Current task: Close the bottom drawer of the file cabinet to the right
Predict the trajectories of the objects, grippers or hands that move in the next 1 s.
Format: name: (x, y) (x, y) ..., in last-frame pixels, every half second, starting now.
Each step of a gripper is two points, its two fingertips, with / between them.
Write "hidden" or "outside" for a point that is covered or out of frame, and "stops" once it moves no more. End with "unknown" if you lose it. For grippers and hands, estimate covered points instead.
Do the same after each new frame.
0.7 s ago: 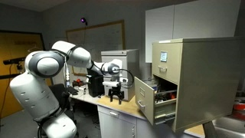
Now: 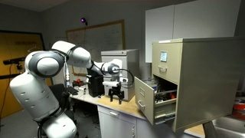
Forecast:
gripper: (120, 104)/(112, 102) (121, 104)/(113, 102) (125, 100)/(117, 100)

